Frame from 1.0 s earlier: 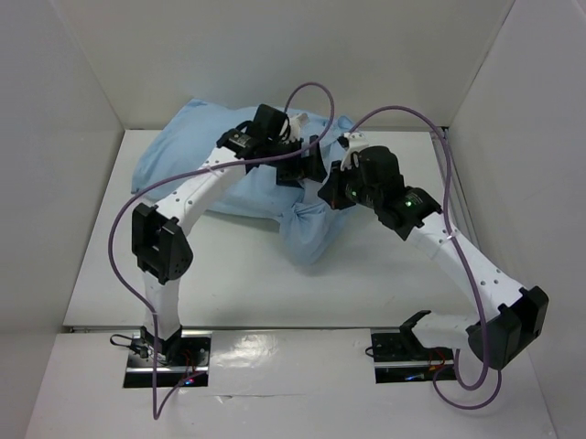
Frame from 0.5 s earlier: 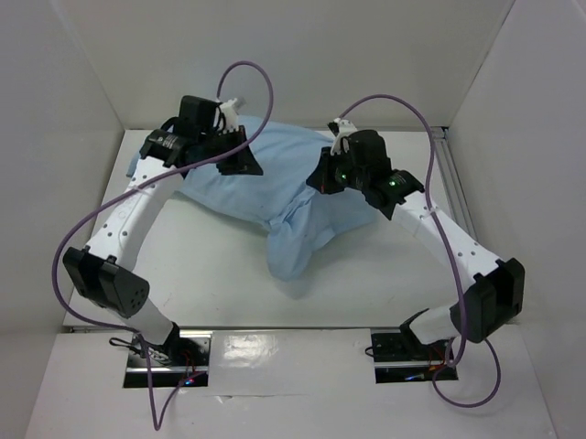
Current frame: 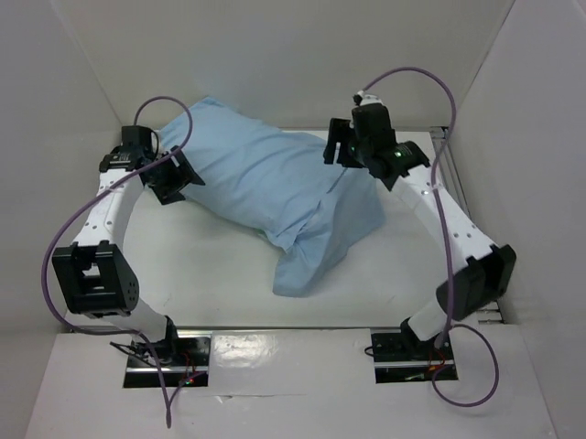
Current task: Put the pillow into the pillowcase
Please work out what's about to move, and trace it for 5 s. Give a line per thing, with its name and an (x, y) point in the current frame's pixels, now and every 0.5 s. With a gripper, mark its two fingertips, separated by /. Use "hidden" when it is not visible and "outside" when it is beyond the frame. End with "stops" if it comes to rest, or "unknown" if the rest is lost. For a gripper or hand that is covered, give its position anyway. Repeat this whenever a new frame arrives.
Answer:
pillow in blue and green pillowcase: (271, 182) (271, 182) (273, 183) (280, 186) (285, 188) stops
robot's left gripper: (185, 197)/(204, 182) (154, 218)/(169, 197) (157, 214)/(170, 192) (159, 213)/(172, 191) (156, 240)/(172, 216) (167, 253)/(182, 232) (174, 202)/(174, 202) (179, 201)/(179, 201) (159, 236)/(172, 210) (157, 258)/(170, 230) (179, 227)/(179, 227)
robot's right gripper: (324, 154)/(350, 156) (289, 252)/(320, 243) (279, 251)/(292, 248) (359, 232)/(359, 232) (349, 226)/(382, 233) (373, 249)/(402, 266) (366, 242)/(381, 266) (374, 243)/(368, 269) (384, 237)/(374, 261) (393, 240)/(382, 265) (382, 248)/(381, 251)

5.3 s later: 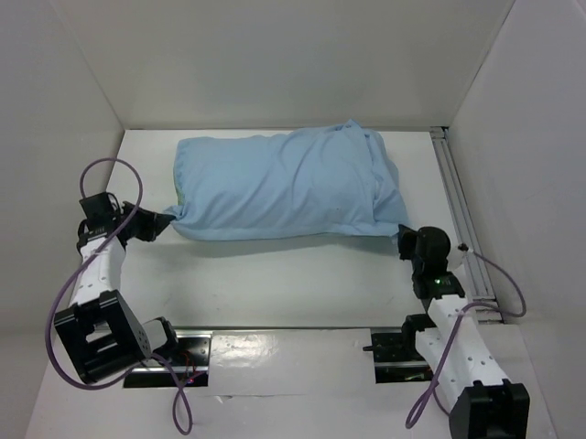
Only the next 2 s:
pillow in blue and green pillowcase: (287, 185) (292, 163) (296, 191) (284, 190) (277, 199)
robot's left gripper: (173, 217)/(173, 217) (143, 145)/(143, 145) (105, 113)/(105, 113) (160, 115)/(165, 107) (140, 121)/(159, 107)
robot's right gripper: (401, 226)/(401, 226) (435, 120)/(435, 120) (478, 72)/(478, 72) (399, 121)/(420, 139) (416, 115)/(444, 135)

